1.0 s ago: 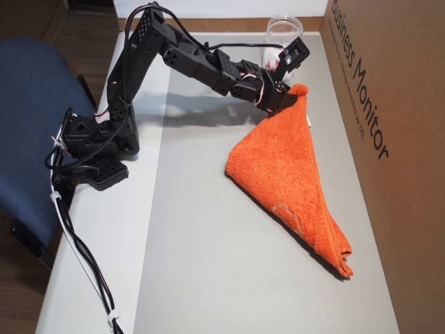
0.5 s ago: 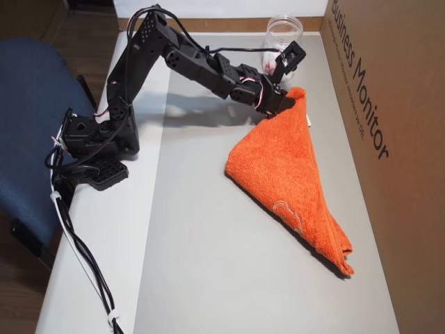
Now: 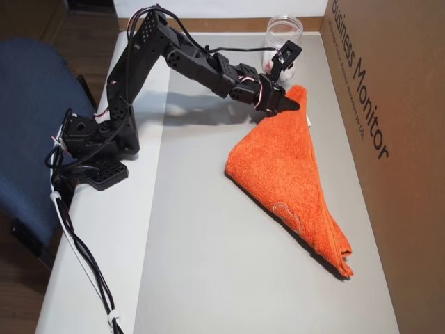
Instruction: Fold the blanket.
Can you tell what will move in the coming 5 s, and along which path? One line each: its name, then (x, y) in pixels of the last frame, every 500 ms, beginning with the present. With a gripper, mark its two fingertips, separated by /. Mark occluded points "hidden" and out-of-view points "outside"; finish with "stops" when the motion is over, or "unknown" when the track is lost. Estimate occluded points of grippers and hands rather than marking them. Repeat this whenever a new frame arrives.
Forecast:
black robot gripper: (300, 106)/(299, 108) (301, 105)/(300, 107) (306, 88)/(305, 90) (310, 71)/(310, 73) (306, 57)/(307, 61) (294, 58)/(302, 69) (284, 73)/(288, 83) (273, 89)/(274, 97) (260, 103)/(258, 110) (237, 111)/(235, 117) (221, 114)/(219, 120)

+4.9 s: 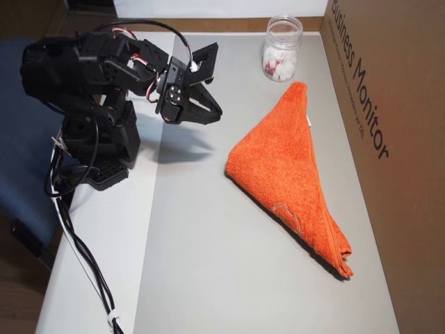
black robot gripper: (222, 113)/(220, 118) (217, 121)/(216, 127) (215, 125)/(213, 130) (202, 138)/(200, 144) (188, 150)/(186, 155) (182, 154)/(179, 159) stops

